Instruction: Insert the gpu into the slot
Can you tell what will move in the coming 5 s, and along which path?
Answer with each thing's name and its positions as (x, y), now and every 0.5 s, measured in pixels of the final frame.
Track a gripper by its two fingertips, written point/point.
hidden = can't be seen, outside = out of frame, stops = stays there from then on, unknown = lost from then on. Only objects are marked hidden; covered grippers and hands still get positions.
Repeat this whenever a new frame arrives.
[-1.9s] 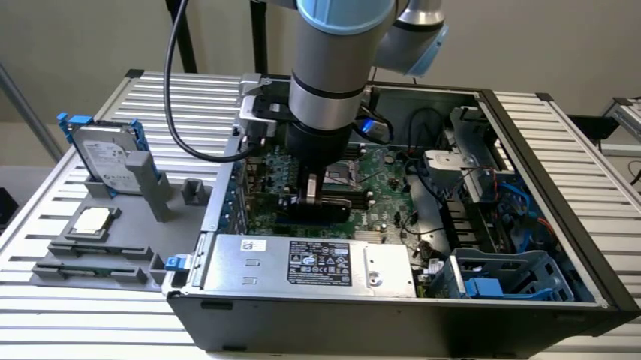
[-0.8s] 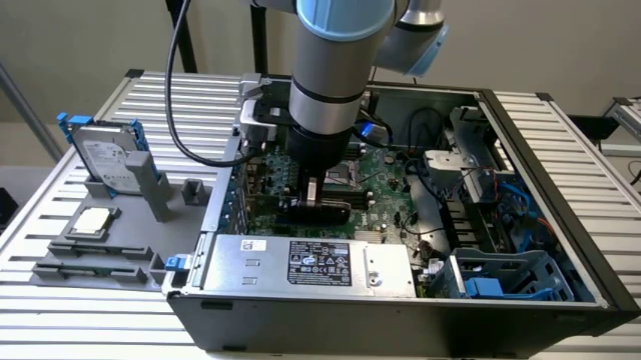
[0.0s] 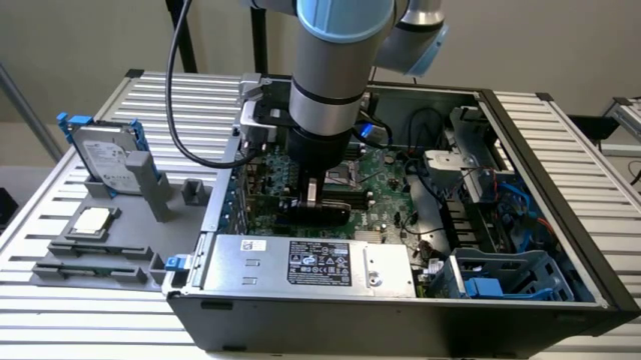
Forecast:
gripper: (304, 202)/(304, 210) (304, 197)/(304, 210) (305, 189)/(304, 201) (304, 181)/(303, 194) (295, 177)/(295, 190) (288, 182)/(287, 185) (280, 183)/(280, 183) (271, 182)/(271, 183) (262, 183)/(262, 183) (257, 185)/(257, 185) (256, 185)/(256, 185)

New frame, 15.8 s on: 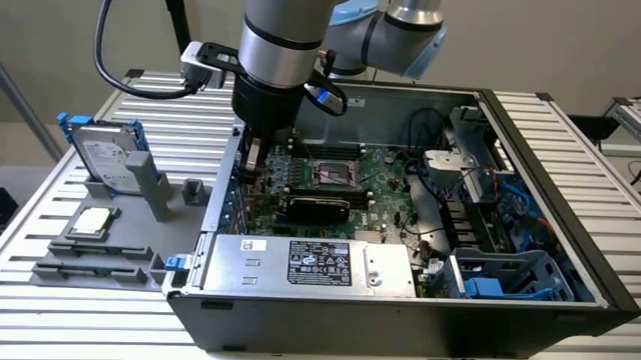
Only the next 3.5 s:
gripper: (248, 178)/(248, 178) (251, 174)/(251, 174) (258, 172)/(258, 172) (271, 174)/(271, 174) (285, 175)/(285, 175) (299, 175)/(299, 176) (312, 176)/(312, 176) (315, 175)/(315, 176)

